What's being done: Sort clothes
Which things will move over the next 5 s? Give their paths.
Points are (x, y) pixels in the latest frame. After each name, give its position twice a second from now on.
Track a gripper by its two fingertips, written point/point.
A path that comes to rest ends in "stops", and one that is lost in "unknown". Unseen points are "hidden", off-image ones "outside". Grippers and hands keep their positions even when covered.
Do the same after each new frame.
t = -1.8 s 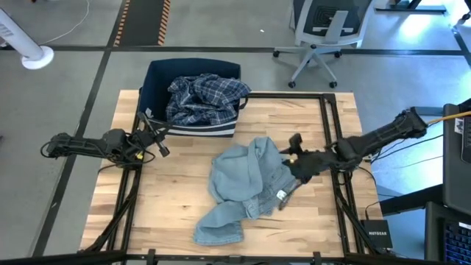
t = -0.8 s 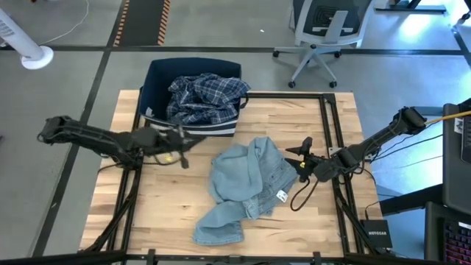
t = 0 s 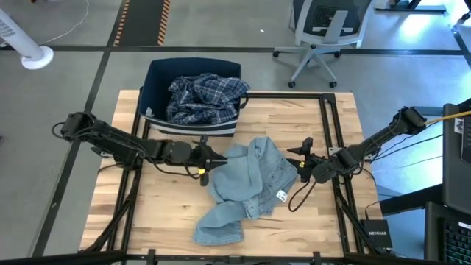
light blue jeans: (247, 188) (247, 188) (247, 188) (247, 188) (247, 188) (247, 188) (247, 188) (247, 188) (247, 188) (252, 190) (256, 192)
dark blue plaid garment: (205, 99) (205, 99) (205, 99) (205, 99) (203, 106) (203, 111) stops
robot's left gripper: (227, 159)/(227, 161) (224, 171)/(223, 180) (234, 159)/(234, 170) (233, 102)/(238, 116) (216, 133)/(217, 145) (216, 150)/(214, 162) (218, 132)/(218, 144) (210, 159)/(209, 171) (212, 172)/(208, 182) (221, 177)/(218, 185) (232, 179)/(230, 188)

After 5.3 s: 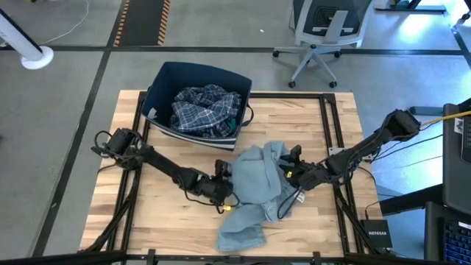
robot's right gripper: (280, 165)/(279, 157) (275, 163)/(274, 155) (276, 167)/(274, 159) (275, 166)/(273, 158) (270, 165)/(268, 158) (260, 165)/(260, 160) (260, 167)/(260, 162) (273, 173)/(273, 165) (292, 170)/(290, 161) (300, 173)/(298, 164) (294, 176)/(292, 166)

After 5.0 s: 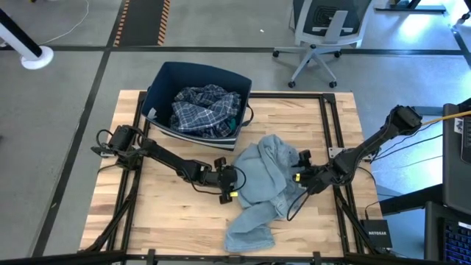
light blue jeans: (264, 190) (263, 191) (262, 193) (261, 194) (260, 195) (259, 196) (258, 197) (258, 198) (258, 201) (258, 203) (260, 190)
robot's left gripper: (236, 177)/(238, 186) (238, 177)/(239, 187) (239, 178)/(240, 187) (243, 178)/(244, 188) (243, 178)/(244, 188) (240, 179)/(241, 189) (237, 182)/(238, 191) (244, 179)/(245, 188) (252, 183)/(253, 192) (252, 184)/(252, 194) (244, 180)/(246, 190)
robot's right gripper: (294, 176)/(292, 166) (283, 178)/(281, 167) (277, 182)/(273, 170) (268, 180)/(263, 172) (264, 180)/(259, 173) (263, 179)/(258, 173) (267, 178)/(262, 175) (258, 183)/(252, 180) (253, 189)/(248, 185) (250, 189)/(244, 185) (254, 178)/(253, 177)

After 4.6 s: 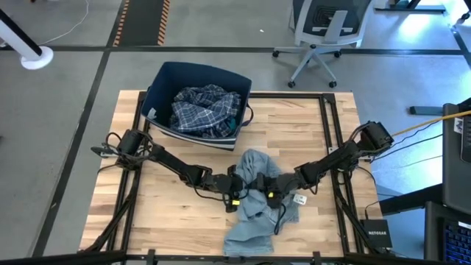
light blue jeans: (258, 204) (261, 186) (264, 169) (266, 152) (233, 99) (219, 121) (215, 121) stops
robot's left gripper: (252, 184)/(252, 194) (240, 180)/(242, 190) (228, 179)/(230, 189) (222, 177)/(225, 187) stops
robot's right gripper: (249, 188)/(245, 186) (256, 175)/(255, 174) (268, 162)/(267, 160) (272, 121)/(272, 118) (241, 39)/(242, 35) (204, 59)/(205, 55) (213, 76)/(211, 64) (244, 78)/(241, 64) (282, 119)/(275, 106) (278, 160)/(273, 148) (266, 170)/(262, 158)

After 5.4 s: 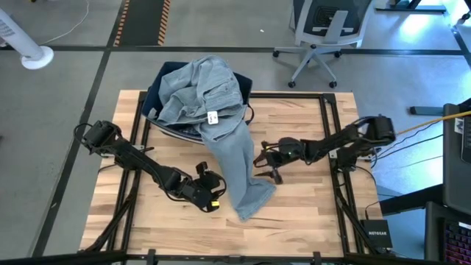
light blue jeans: (213, 123) (211, 114) (208, 105) (203, 94) (200, 98) stops
robot's left gripper: (223, 179)/(225, 189) (222, 179)/(225, 189) (223, 180)/(225, 189) (225, 180)/(228, 190) (225, 180)/(228, 189) (226, 179)/(229, 189) (225, 170)/(225, 181) (211, 172)/(211, 176) (199, 160)/(198, 161) (190, 155)/(190, 155) (183, 147)/(183, 147)
robot's right gripper: (255, 175)/(252, 164) (242, 182)/(239, 174) (232, 152)/(232, 151) (216, 66)/(216, 65) (200, 81)/(200, 77) (236, 79)/(235, 66) (279, 109)/(278, 104) (292, 151)/(292, 149) (294, 158)/(294, 156) (290, 160)/(290, 158) (289, 158)/(290, 156)

